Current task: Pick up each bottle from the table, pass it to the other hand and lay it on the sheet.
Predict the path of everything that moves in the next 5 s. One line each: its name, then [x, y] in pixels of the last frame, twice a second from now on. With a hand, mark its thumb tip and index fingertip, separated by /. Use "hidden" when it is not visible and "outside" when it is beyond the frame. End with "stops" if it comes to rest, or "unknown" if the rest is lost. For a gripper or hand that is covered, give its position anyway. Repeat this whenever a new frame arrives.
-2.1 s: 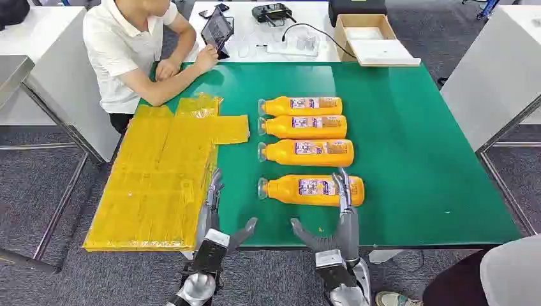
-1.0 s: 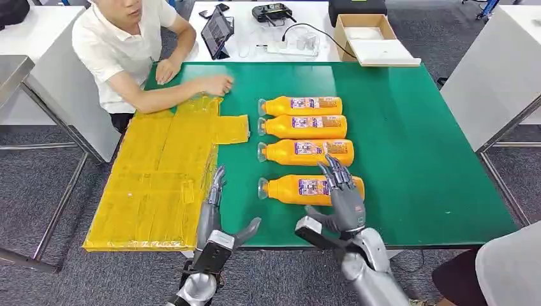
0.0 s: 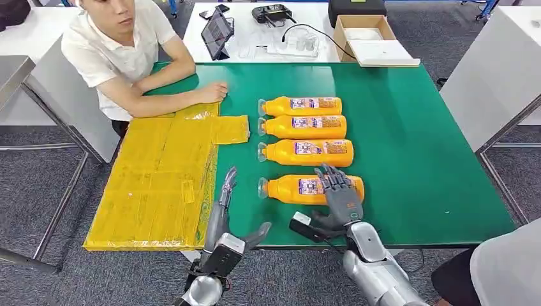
orange detergent bottle: [313, 190] [313, 190] [317, 186] [324, 181] [330, 182] [300, 180] [283, 181] [262, 186] [244, 201] [233, 204] [218, 194]
left robot hand: [269, 224]/[234, 168] [269, 225]/[236, 169] [273, 229]/[245, 171] [275, 231]/[250, 173] [270, 226]/[244, 172] [255, 214]/[237, 168] [262, 226]/[240, 169] [267, 228]/[241, 168] [255, 218]/[230, 167] [246, 211]/[224, 165] [234, 199]/[212, 160]
right robot hand: [313, 214]/[316, 169] [314, 210]/[314, 168] [319, 203]/[322, 167] [329, 197]/[332, 167] [340, 198]/[340, 168] [302, 206]/[312, 168] [284, 209]/[295, 170] [260, 215]/[270, 179] [254, 225]/[248, 182] [250, 234]/[241, 188] [246, 245]/[243, 188]
human hand (seated person) on the right: [133, 87]/[128, 96] [134, 87]/[129, 96] [136, 88]/[131, 98] [137, 89]/[130, 102] [135, 91]/[127, 108] [133, 87]/[126, 101] stops

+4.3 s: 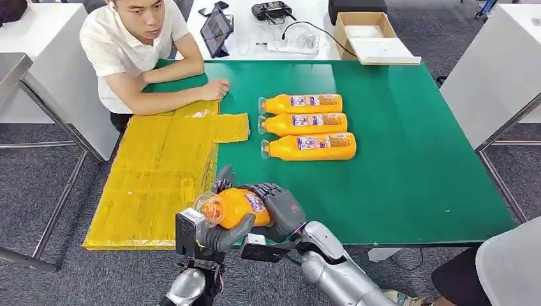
orange detergent bottle: [239, 208] [224, 198] [209, 188] [194, 178] [191, 171] [185, 168] [176, 175] [173, 183] stops
orange detergent bottle: [311, 147] [311, 147] [311, 147] [311, 147] [311, 147] [311, 147] [311, 147] [311, 147] [314, 156] [321, 179] [323, 187]
left robot hand: [251, 216]/[229, 167] [239, 204]/[217, 162] [227, 191]/[205, 158] [216, 178]/[193, 153] [213, 180]/[202, 148] [211, 180]/[204, 146] [211, 182]/[200, 149] [221, 189]/[211, 150] [224, 189]/[206, 146] [198, 180]/[164, 138] [187, 178]/[143, 137]
right robot hand: [252, 230]/[240, 188] [248, 241]/[242, 188] [244, 252]/[244, 189] [240, 263]/[246, 189] [259, 254]/[268, 179] [269, 248]/[281, 173] [269, 246]/[281, 175] [271, 243]/[282, 176] [275, 241]/[290, 178] [280, 239]/[305, 181] [295, 233]/[317, 179]
human hand (seated person) on the left: [225, 81]/[229, 84] [225, 81]/[229, 84] [225, 81]/[230, 84] [226, 81]/[230, 84] [225, 81]/[229, 84] [224, 81]/[228, 84] [224, 82]/[228, 85] [229, 83]/[234, 87] [243, 105]/[249, 111] [266, 153]/[271, 162] [251, 142]/[257, 152]
human hand (seated person) on the right: [133, 86]/[126, 100] [133, 86]/[126, 100] [133, 86]/[126, 100] [133, 86]/[126, 100] [133, 86]/[126, 100] [133, 86]/[126, 100] [133, 86]/[125, 99] [128, 86]/[121, 99] [122, 87]/[118, 100] [124, 91]/[122, 103] [125, 93]/[124, 105]
human hand with red bracelet on the right: outside outside outside outside outside [445, 85]/[427, 91] [451, 85]/[432, 91] [495, 63]/[477, 70] [536, 35]/[518, 42] outside outside

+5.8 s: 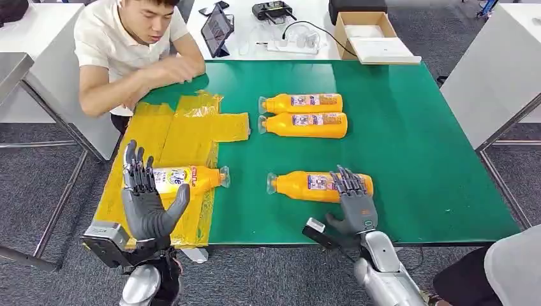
orange detergent bottle: [173, 183] [181, 155] [193, 109] [195, 100] stops
orange detergent bottle: [322, 187] [321, 185] [320, 182] [319, 175] [311, 177] [274, 188] [256, 196] [245, 203] [238, 202] [232, 199] [227, 196]
left robot hand: [185, 185]/[133, 141] [198, 187]/[157, 144] [212, 190]/[184, 149] [221, 189]/[196, 147] [221, 191]/[196, 146] [246, 214]/[212, 170] [254, 221]/[223, 171] [255, 224]/[232, 166] [253, 219]/[224, 171] [249, 212]/[211, 179] [245, 210]/[205, 179]
right robot hand: [327, 217]/[331, 173] [332, 207]/[338, 166] [336, 199]/[343, 162] [340, 192]/[346, 165] [333, 201]/[337, 172] [293, 217]/[300, 179] [273, 227]/[278, 183] [260, 236]/[261, 188] [247, 243]/[254, 187] [234, 250]/[249, 186] [230, 249]/[245, 185]
human hand (seated person) on the left: [186, 63]/[195, 70] [190, 138]/[187, 153] [203, 97]/[199, 110] [205, 126]/[210, 133] [203, 134]/[208, 140] [203, 132]/[208, 139] [203, 132]/[208, 138] [202, 131]/[207, 138] [202, 131]/[207, 137] [201, 130]/[206, 136] [196, 82]/[201, 83]
human hand with red bracelet on the right: outside outside [538, 45]/[527, 68] [540, 41]/[534, 54] [540, 39]/[536, 48] outside outside outside outside outside outside

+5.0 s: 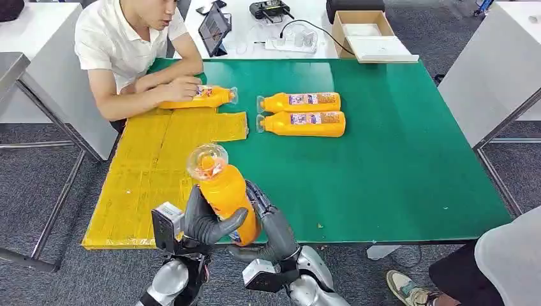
orange detergent bottle: [227, 196] [204, 180] [201, 178] [202, 179] [202, 180] [203, 181] [203, 181] [202, 182] [190, 147] [186, 131] [186, 123]
orange detergent bottle: [302, 125] [302, 125] [302, 125] [302, 125] [302, 125] [306, 131] [313, 168] [312, 184] stops
left robot hand: [245, 210]/[205, 179] [221, 199]/[187, 165] [211, 194]/[205, 157] [218, 194]/[213, 154] [226, 194]/[221, 151] [232, 183]/[216, 136] [174, 159]/[152, 125] [135, 174]/[80, 151] [157, 189]/[90, 155] [185, 201]/[126, 157] [211, 212]/[165, 161]
right robot hand: [230, 249]/[245, 185] [227, 262]/[232, 206] [238, 254]/[248, 199] [235, 255]/[245, 199] [231, 255]/[242, 199] [228, 258]/[239, 201] [243, 257]/[259, 201] [291, 241]/[305, 193] [323, 221]/[336, 178] [327, 213]/[337, 170] [324, 207]/[332, 164]
human hand (seated person) on the left: [196, 82]/[201, 83] [211, 64]/[216, 64] [223, 77]/[229, 83] [240, 91]/[245, 98] [256, 106]/[261, 113] [271, 124]/[274, 133] [274, 160]/[277, 170] [271, 163]/[268, 179] [226, 136]/[229, 152] [209, 133]/[213, 146] [200, 139]/[206, 147]
human hand with red bracelet on the right: outside outside [455, 92]/[436, 98] [484, 70]/[464, 82] [513, 47]/[492, 67] outside outside outside outside outside outside

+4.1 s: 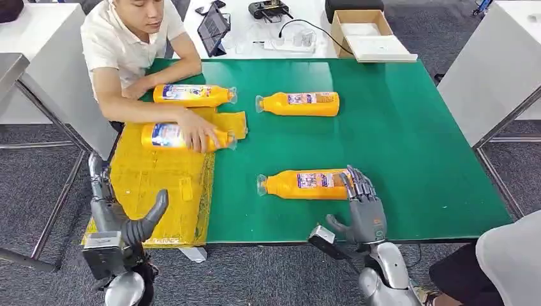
orange detergent bottle: [187, 138] [186, 129] [186, 121] [185, 114] stops
orange detergent bottle: [310, 184] [310, 183] [310, 182] [309, 181] [308, 177] [297, 177] [277, 181] [256, 186] [234, 191] [218, 202] [205, 205]
left robot hand: [164, 192]/[96, 155] [190, 203]/[134, 158] [216, 214]/[173, 161] [238, 224]/[206, 165] [245, 230]/[219, 169] [246, 231]/[224, 170] [249, 230]/[223, 171] [253, 230]/[222, 175] [257, 230]/[221, 179] [250, 223]/[221, 172] [241, 214]/[220, 173]
right robot hand: [329, 217]/[341, 175] [326, 212]/[336, 169] [323, 206]/[331, 163] [321, 201]/[325, 159] [320, 194]/[323, 161] [313, 194]/[312, 163] [294, 200]/[292, 165] [269, 209]/[270, 166] [243, 217]/[248, 167] [240, 227]/[232, 178] [237, 232]/[227, 182]
human hand (seated person) on the left: [216, 129]/[220, 145] [207, 134]/[212, 146] [198, 140]/[204, 147] [191, 144]/[198, 148] stops

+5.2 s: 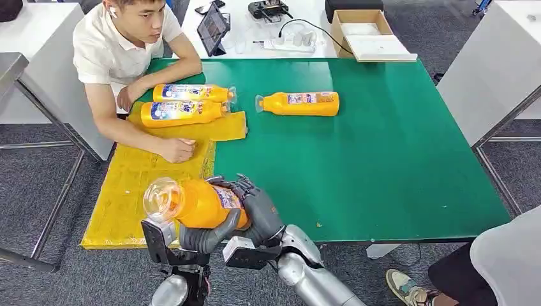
orange detergent bottle: [200, 204] [183, 184] [165, 164] [178, 179] [187, 180] [189, 180] [189, 180] [189, 180] [189, 180] [188, 155] [187, 139]
orange detergent bottle: [300, 105] [300, 105] [300, 105] [300, 105] [300, 105] [300, 105] [300, 105] [307, 161] [304, 179] [303, 186] [303, 183]
left robot hand: [237, 211]/[218, 178] [208, 196]/[184, 163] [179, 181]/[150, 148] [188, 194]/[177, 159] [202, 196]/[199, 153] [217, 194]/[206, 147] [193, 188]/[164, 145] [173, 204]/[127, 161] [202, 216]/[159, 167] [227, 224]/[190, 170] [240, 228]/[208, 171]
right robot hand: [234, 232]/[228, 182] [225, 268]/[213, 207] [216, 303]/[199, 232] [219, 303]/[198, 232] [220, 294]/[207, 221] [222, 292]/[213, 218] [260, 272]/[249, 199] [276, 246]/[317, 192] [320, 224]/[336, 178] [330, 211]/[331, 169] [317, 205]/[320, 162]
human hand (seated person) on the left: [194, 141]/[195, 148] [178, 119]/[182, 124] [162, 97]/[168, 100] [127, 62]/[133, 67] [131, 56]/[137, 60] [158, 54]/[164, 58] [264, 92]/[269, 100] [268, 152]/[270, 164] [250, 156]/[252, 173] [222, 140]/[225, 156] [169, 154]/[172, 166]
human hand with red bracelet on the right: outside outside [500, 139]/[477, 147] [474, 137]/[452, 146] [514, 109]/[493, 116] outside outside outside outside [539, 40]/[530, 48] outside

